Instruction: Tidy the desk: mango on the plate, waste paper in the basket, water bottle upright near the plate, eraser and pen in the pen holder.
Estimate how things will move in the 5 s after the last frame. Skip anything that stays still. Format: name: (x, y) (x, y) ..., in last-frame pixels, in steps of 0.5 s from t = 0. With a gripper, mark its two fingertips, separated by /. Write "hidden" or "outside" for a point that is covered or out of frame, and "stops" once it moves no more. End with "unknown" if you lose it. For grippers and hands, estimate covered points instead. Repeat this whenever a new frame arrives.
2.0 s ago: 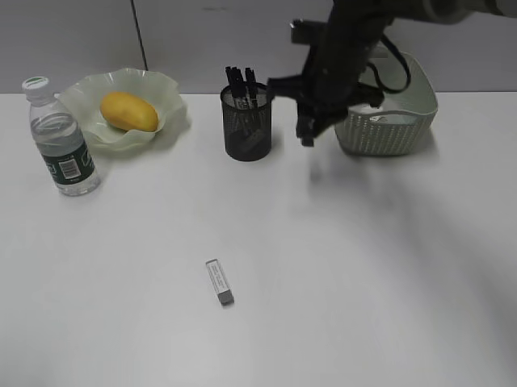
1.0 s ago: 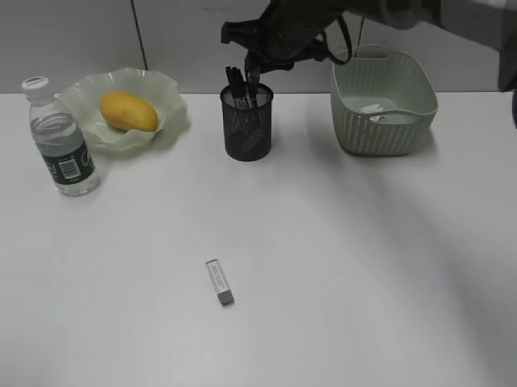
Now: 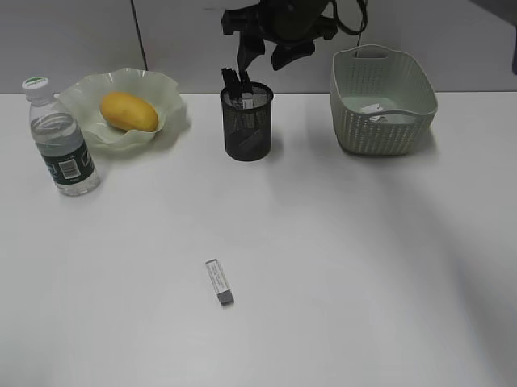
robot's left gripper: outside outside outside outside outside outside outside (89, 216)/(119, 212) (181, 258)/(211, 251) (191, 255)/(221, 249) (193, 275)/(223, 267)
robot's right gripper: (243, 64)/(273, 65) (270, 33)/(304, 32) (368, 89)/(406, 78) outside outside outside stops

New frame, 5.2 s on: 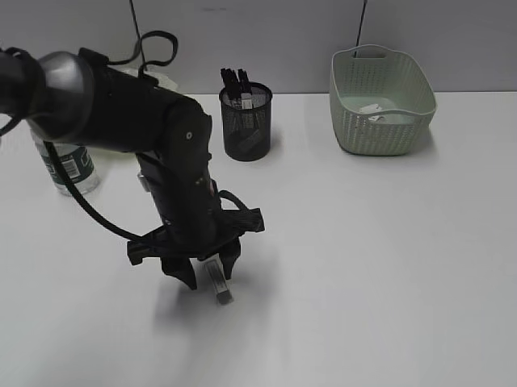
grey and white eraser: (219, 281) (217, 282) (217, 280) (240, 177) (237, 139) (234, 102) hidden hidden hidden hidden hidden
robot's left gripper: (196, 281)/(225, 272) (202, 282)/(226, 276) (210, 279)/(223, 275) (235, 171)/(247, 167) (210, 71)/(220, 65) (232, 63)/(241, 58) (231, 68)/(249, 60) (208, 48)/(229, 39) (176, 122)/(205, 124) (137, 97)/(170, 102) outside/(16, 226)

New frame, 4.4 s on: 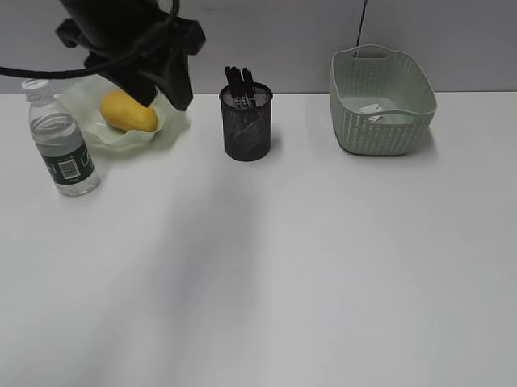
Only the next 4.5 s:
robot's left gripper: (153, 99)/(185, 103) (6, 182)/(53, 195) outside stops

